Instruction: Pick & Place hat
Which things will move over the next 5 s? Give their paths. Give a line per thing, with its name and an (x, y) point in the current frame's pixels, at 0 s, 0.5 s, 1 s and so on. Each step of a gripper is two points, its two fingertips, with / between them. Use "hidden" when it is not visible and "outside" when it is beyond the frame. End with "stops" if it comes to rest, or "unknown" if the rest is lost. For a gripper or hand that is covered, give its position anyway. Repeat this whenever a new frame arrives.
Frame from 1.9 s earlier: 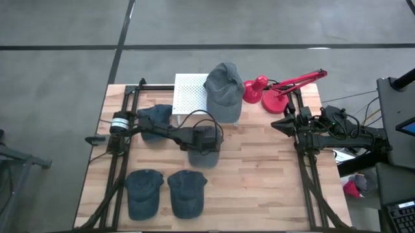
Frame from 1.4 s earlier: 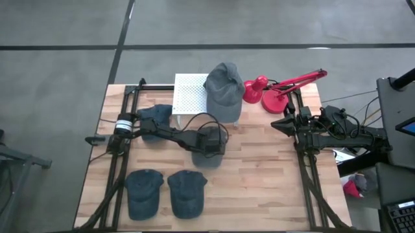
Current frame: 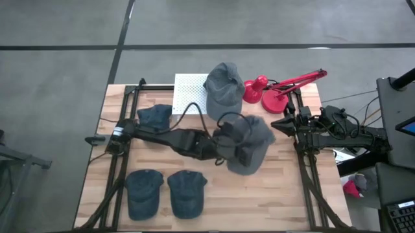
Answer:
gray cap: (247, 143) (241, 125) (235, 107) (228, 89) (227, 92) stops
robot's left gripper: (248, 141)/(249, 142) (235, 99)/(236, 99) (230, 81)/(231, 81) (230, 84)/(231, 85) (229, 89)/(230, 90) (227, 90)/(234, 91) (226, 87)/(236, 89) (216, 102)/(226, 107) (190, 117)/(201, 119) (162, 124)/(172, 124) (149, 123)/(159, 122)

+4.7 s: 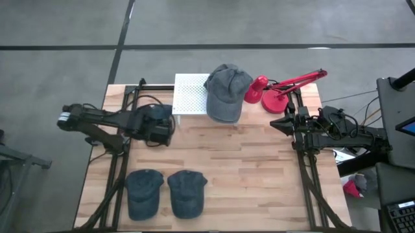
dark blue cap: (154, 122) (154, 122) (154, 122) (154, 122) (154, 122) (152, 123) (152, 121) (149, 109) (151, 89) (169, 83) (185, 86)
robot's left gripper: (153, 125)/(162, 124) (151, 120)/(161, 119) (150, 112)/(159, 112) (150, 117)/(158, 117) (151, 117)/(159, 116) (150, 121)/(156, 120) (154, 119)/(155, 119) (148, 110)/(149, 110) (149, 84)/(149, 84) (169, 81)/(169, 81) (186, 84)/(187, 84)

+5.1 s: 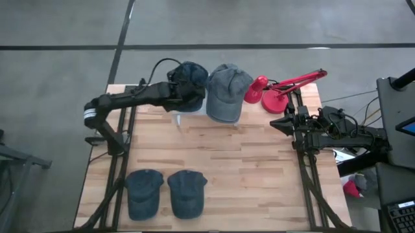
dark blue cap: (189, 87) (190, 90) (191, 93) stops
robot's left gripper: (187, 84)/(188, 84) (188, 88)/(189, 88) (191, 91)/(192, 91) (188, 92)/(195, 91) (184, 88)/(192, 88) (185, 117)/(193, 120) (168, 152)/(178, 153) (154, 184)/(164, 183) (147, 188)/(157, 188) (142, 190)/(151, 189) (142, 189)/(151, 189)

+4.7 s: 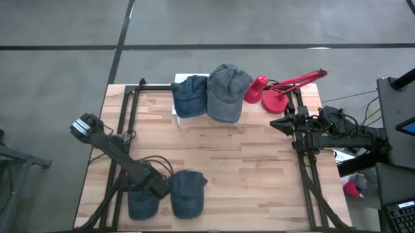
dark blue cap: (143, 194) (145, 192) (145, 191) (145, 190) (146, 191) (152, 192) (165, 184) (181, 163) (187, 131) (190, 102) (189, 85)
robot's left gripper: (141, 189)/(150, 188) (142, 188)/(151, 188) (147, 185)/(151, 185) (149, 185)/(149, 185) (147, 186)/(147, 186) (153, 187)/(154, 187) (171, 180)/(171, 180) (185, 158)/(185, 158) (193, 122)/(194, 122) (192, 96)/(192, 96) (189, 81)/(189, 81)

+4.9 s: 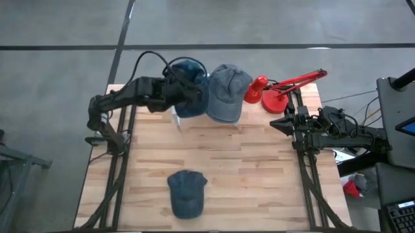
robot's left gripper: (189, 83)/(190, 83) (187, 78)/(187, 78) (185, 77)/(185, 77) (187, 82)/(188, 82) (190, 85)/(190, 85) (189, 85)/(191, 85) (187, 84)/(193, 84) (184, 80)/(192, 80) (187, 91)/(195, 92) (192, 131)/(200, 132) (182, 174)/(190, 173)

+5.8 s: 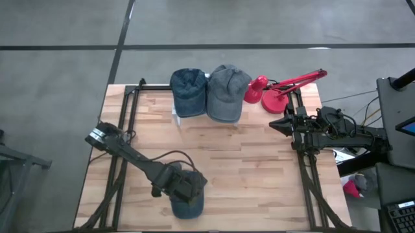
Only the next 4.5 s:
dark blue cap: (187, 193) (187, 193) (187, 192) (189, 190) (196, 187) (211, 178) (218, 157) (209, 129) (191, 94) (186, 74)
robot's left gripper: (181, 189)/(189, 188) (180, 191)/(188, 190) (180, 191)/(187, 189) (183, 187)/(185, 187) (192, 183)/(192, 183) (205, 175)/(205, 175) (210, 156)/(210, 156) (197, 129)/(197, 129) (179, 95)/(179, 95) (173, 69)/(173, 69)

